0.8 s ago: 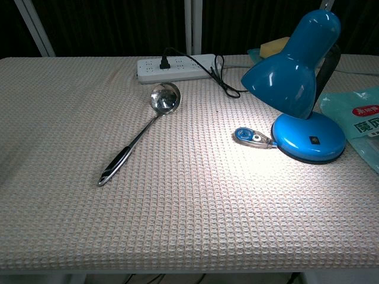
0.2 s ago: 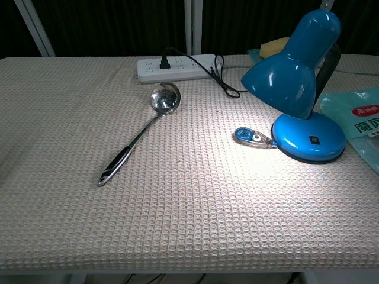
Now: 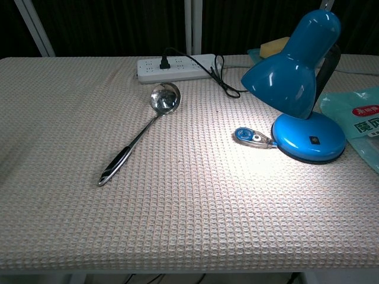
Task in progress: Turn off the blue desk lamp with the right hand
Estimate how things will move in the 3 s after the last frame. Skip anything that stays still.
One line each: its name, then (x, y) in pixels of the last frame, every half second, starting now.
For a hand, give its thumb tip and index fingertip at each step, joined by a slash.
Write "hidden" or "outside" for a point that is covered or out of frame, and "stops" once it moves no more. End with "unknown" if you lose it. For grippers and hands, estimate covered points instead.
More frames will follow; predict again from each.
right robot hand: outside outside (372, 155)/(347, 121) (355, 167)/(317, 133) (349, 171)/(312, 136) (359, 156)/(330, 122) (378, 135)/(360, 99)

